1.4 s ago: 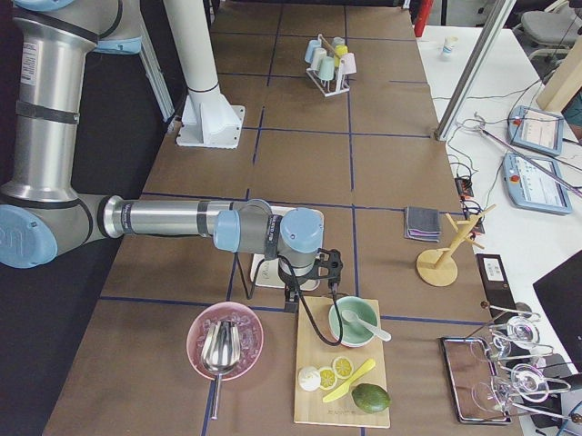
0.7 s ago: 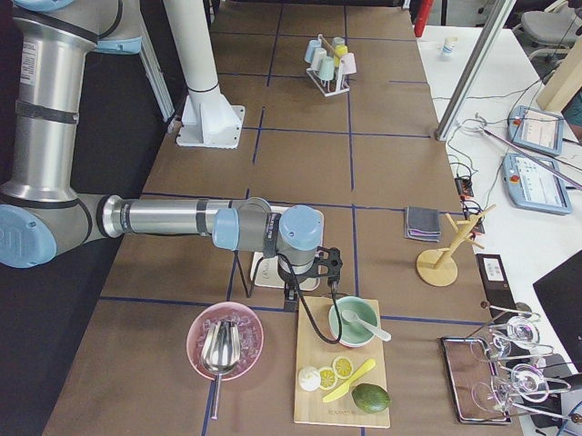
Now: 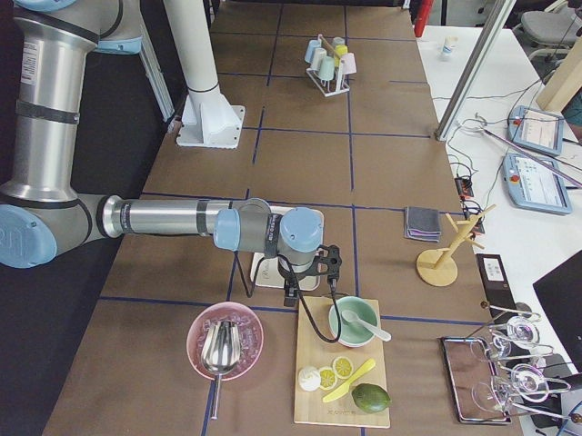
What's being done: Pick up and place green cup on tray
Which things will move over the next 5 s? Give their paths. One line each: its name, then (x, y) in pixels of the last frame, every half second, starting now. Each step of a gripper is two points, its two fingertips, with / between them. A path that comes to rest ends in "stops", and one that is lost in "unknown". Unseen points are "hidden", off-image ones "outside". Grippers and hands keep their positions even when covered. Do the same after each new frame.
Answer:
cream rectangular tray: (288, 246) (288, 246) (288, 246) (288, 246) (288, 246) (290, 243) (292, 239) (295, 226) (302, 186) (306, 158) (306, 141)
robot's right gripper: (292, 267)/(289, 298) (293, 260)/(292, 290) (294, 265)/(292, 293) (290, 270)/(287, 295) (285, 272)/(282, 295) (282, 277)/(280, 296) (281, 286)/(281, 289) (291, 264)/(291, 265) (301, 221)/(301, 222) (304, 179)/(304, 180) (303, 154)/(303, 155)

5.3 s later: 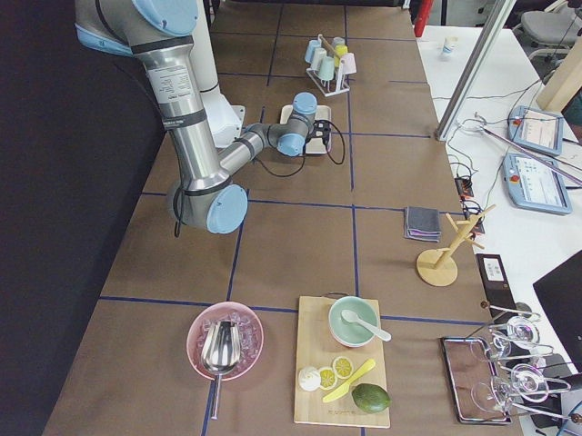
robot's left gripper: outside outside outside outside/(316, 1) (329, 6)/(319, 10) (330, 30)/(316, 36) (324, 53)/(308, 63) (322, 66)/(305, 74) (324, 74)/(310, 78) (327, 77)/(314, 76) (329, 74)/(317, 70)
robot's right gripper: (300, 153)/(300, 154) (300, 152)/(300, 153) (301, 148)/(301, 156) (308, 148)/(306, 168) (312, 163)/(311, 184) (313, 170)/(312, 191) (310, 175)/(310, 197) (306, 184)/(306, 206) (306, 191)/(305, 213) stops

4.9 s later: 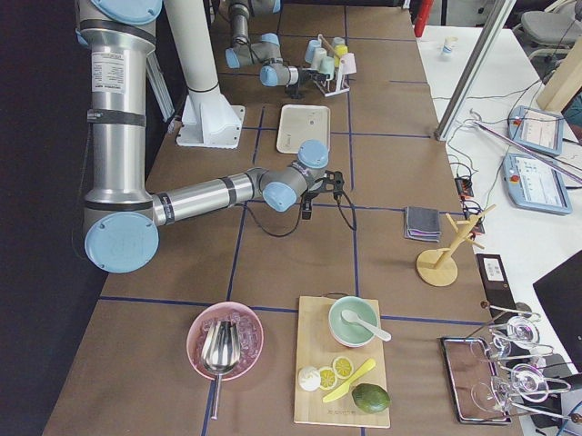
pale green cup: (326, 68) (326, 68) (326, 68) (326, 68) (327, 68) (328, 66) (329, 64) (329, 60) (328, 54) (327, 48) (326, 61)
robot's left gripper: (329, 74)/(316, 71) (330, 72)/(317, 67) (331, 71)/(319, 66) (332, 71)/(320, 66) (332, 72)/(320, 66) (332, 73)/(320, 67) (332, 71)/(322, 66) (334, 60)/(325, 58) (333, 45)/(324, 45) (332, 37)/(322, 43) (330, 41)/(322, 56)

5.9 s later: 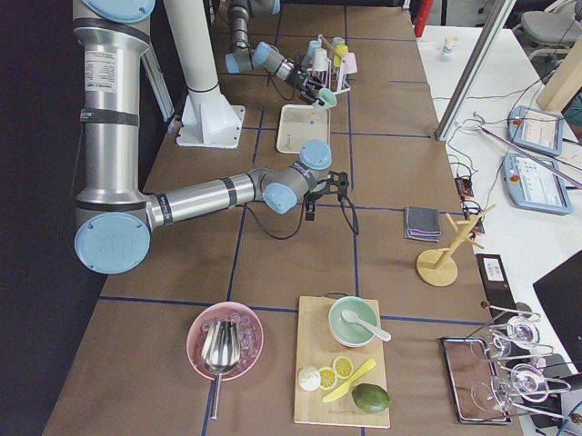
pale green cup: (325, 100) (321, 105) (318, 110) (315, 115) (312, 116) (308, 118) stops
robot's left gripper: (327, 94)/(323, 104) (322, 102)/(317, 111) (320, 107)/(315, 116) (319, 109)/(314, 118) (316, 109)/(311, 118) (312, 110)/(306, 120) (311, 111)/(305, 121) (310, 110)/(304, 121) (313, 102)/(305, 114) (319, 72)/(309, 83) (343, 47)/(336, 61)

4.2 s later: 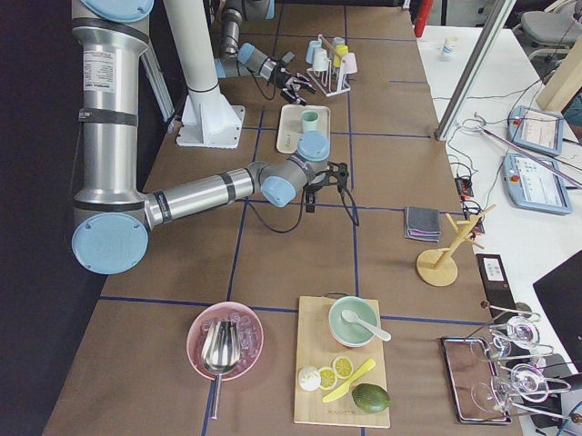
robot's left gripper: (314, 92)/(306, 103) (329, 58)/(320, 70) (355, 41)/(349, 56) (370, 29)/(365, 43) (360, 10)/(357, 21) outside outside outside outside outside outside
robot's right gripper: (312, 185)/(311, 208) (315, 185)/(314, 209) (325, 192)/(321, 217) (330, 199)/(326, 225) (335, 217)/(332, 243) (336, 234)/(335, 262) (326, 253)/(328, 282) (312, 265)/(315, 296) stops

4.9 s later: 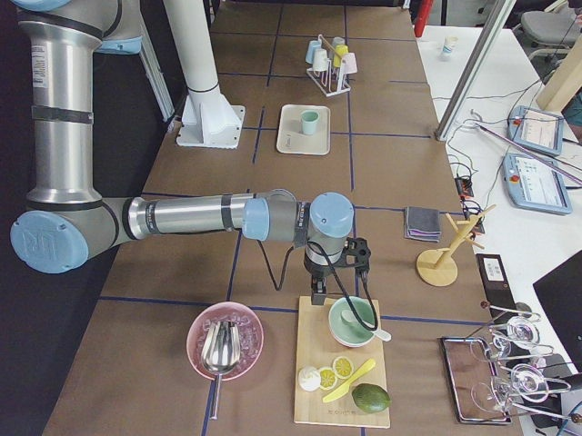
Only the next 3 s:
robot's right gripper: (315, 267)/(315, 299) (303, 270)/(303, 302) (297, 267)/(297, 299) (297, 267)/(296, 299) (299, 272)/(298, 303) stops

